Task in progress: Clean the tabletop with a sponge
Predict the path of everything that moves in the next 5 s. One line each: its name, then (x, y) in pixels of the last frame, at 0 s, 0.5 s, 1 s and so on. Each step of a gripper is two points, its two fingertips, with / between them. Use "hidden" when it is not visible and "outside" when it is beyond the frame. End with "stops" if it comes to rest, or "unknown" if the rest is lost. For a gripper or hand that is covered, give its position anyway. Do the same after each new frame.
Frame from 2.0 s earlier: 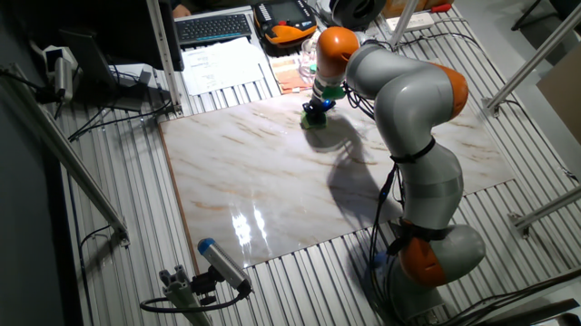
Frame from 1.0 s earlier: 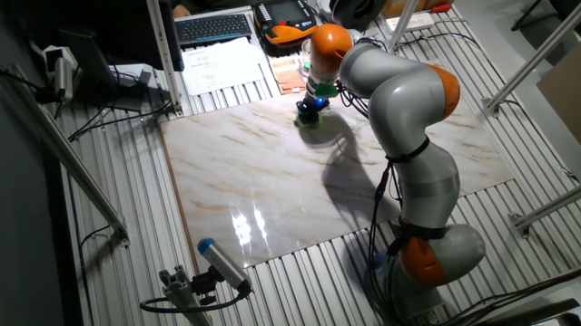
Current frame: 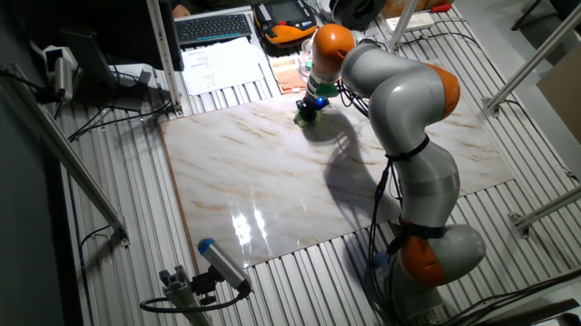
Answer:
green sponge: (308, 119) (304, 120) (301, 120) (298, 121) (293, 124) stops
gripper: (305, 115)/(306, 115) (304, 115)/(305, 115) (298, 116)/(299, 116) (295, 117)/(296, 117) (291, 120)/(292, 120) stops

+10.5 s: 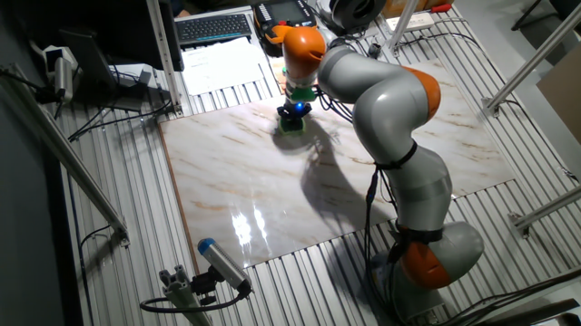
green sponge: (292, 126) (292, 126) (291, 126) (291, 126) (291, 126) (289, 125) (286, 125) (285, 124) (282, 122) (276, 119) (270, 118)
gripper: (290, 122)/(291, 122) (290, 122)/(291, 121) (290, 122)/(291, 121) (290, 122)/(291, 121) (290, 122)/(291, 121) (287, 120)/(288, 119) (285, 118)/(286, 118) (285, 120)/(286, 120) (282, 118)/(283, 118) (275, 115)/(276, 115) (266, 112)/(267, 112)

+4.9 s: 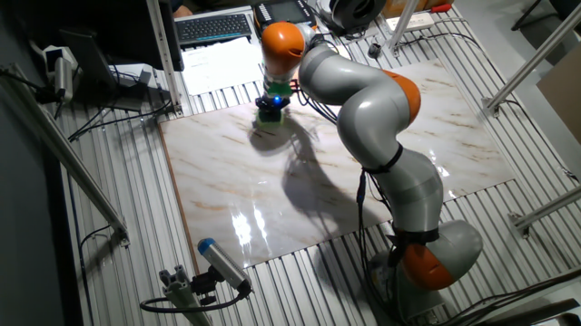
green sponge: (271, 118) (267, 118) (264, 118) (261, 119) (263, 118) (264, 119) (261, 122) (256, 126) (251, 131) (248, 138) (245, 144)
gripper: (268, 113)/(269, 112) (264, 112)/(265, 112) (260, 112)/(261, 112) (260, 113)/(261, 113) (263, 113)/(264, 113) (263, 114)/(264, 114) (260, 118)/(261, 117) (254, 123)/(255, 122) (250, 127)/(252, 127) (247, 132)/(248, 132) (244, 138)/(245, 138)

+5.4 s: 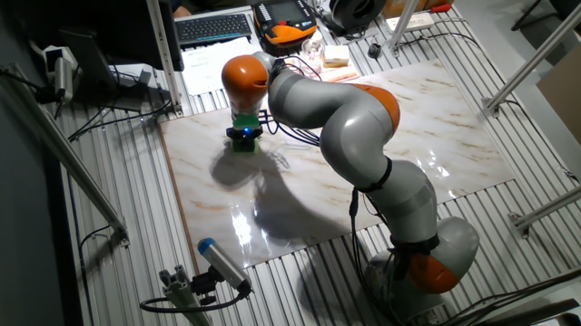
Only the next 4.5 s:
green sponge: (244, 146) (248, 145) (260, 139) (269, 136) (276, 133) (278, 128) (278, 124) (276, 121) stops
gripper: (243, 142)/(244, 142) (249, 141)/(250, 141) (259, 134)/(260, 134) (267, 131)/(268, 130) (279, 127)/(280, 127) (280, 123)/(281, 123) (277, 117)/(278, 116) (275, 114)/(276, 114) stops

